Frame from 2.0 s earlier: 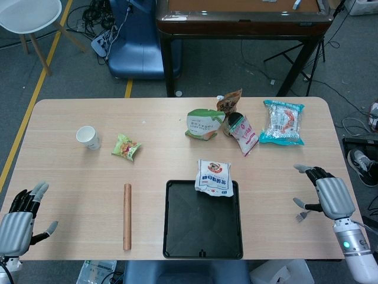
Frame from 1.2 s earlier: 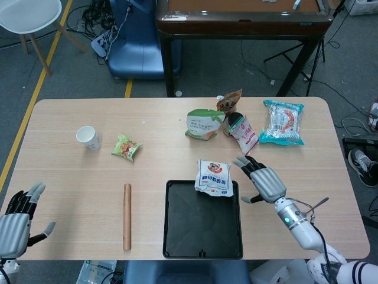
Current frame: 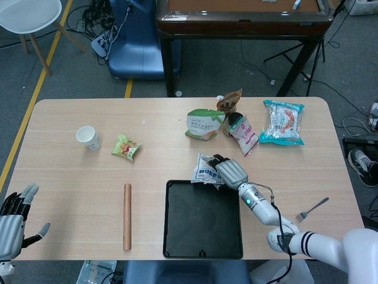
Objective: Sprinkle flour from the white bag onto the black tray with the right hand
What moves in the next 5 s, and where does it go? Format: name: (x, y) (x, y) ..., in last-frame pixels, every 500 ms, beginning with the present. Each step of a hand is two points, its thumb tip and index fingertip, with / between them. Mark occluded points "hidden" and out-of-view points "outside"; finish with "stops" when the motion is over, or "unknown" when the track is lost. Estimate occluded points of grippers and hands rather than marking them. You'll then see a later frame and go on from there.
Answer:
white flour bag: (211, 171) (220, 164) (225, 166) (229, 173) (230, 173) (230, 173) (230, 173) (229, 172) (228, 164) (226, 166) (222, 176)
right robot hand: (215, 186)/(203, 158) (217, 173)/(211, 154) (223, 173)/(217, 155) (229, 180)/(225, 156) (238, 181)/(235, 150) (241, 184)/(240, 152) (238, 185)/(235, 157) (230, 184)/(226, 162) (231, 174)/(225, 157) (233, 174)/(223, 157) (230, 175)/(219, 162)

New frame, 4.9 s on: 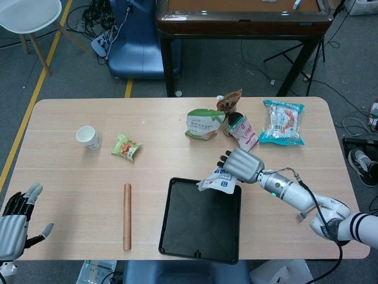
white flour bag: (223, 176) (219, 176) (216, 176) (218, 177) (220, 178) (221, 174) (223, 178) (223, 173) (227, 172) (225, 174) (226, 170)
right robot hand: (232, 175)/(220, 162) (224, 173)/(211, 163) (221, 173)/(207, 163) (224, 174)/(210, 164) (226, 175)/(212, 166) (227, 171)/(212, 161) (229, 174)/(214, 165) (229, 170)/(214, 160) (232, 169)/(217, 159) (230, 170)/(216, 160) (234, 170)/(222, 157)

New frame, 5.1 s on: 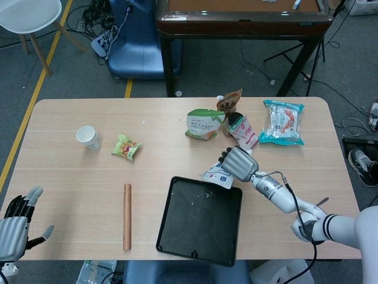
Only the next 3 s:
white flour bag: (226, 169) (223, 164) (221, 162) (220, 168) (221, 180) (221, 181) (221, 184)
right robot hand: (235, 170)/(223, 156) (228, 175)/(220, 157) (225, 176)/(225, 159) (223, 179)/(223, 163) (225, 186)/(219, 168) (235, 182)/(229, 164) (253, 173)/(252, 159)

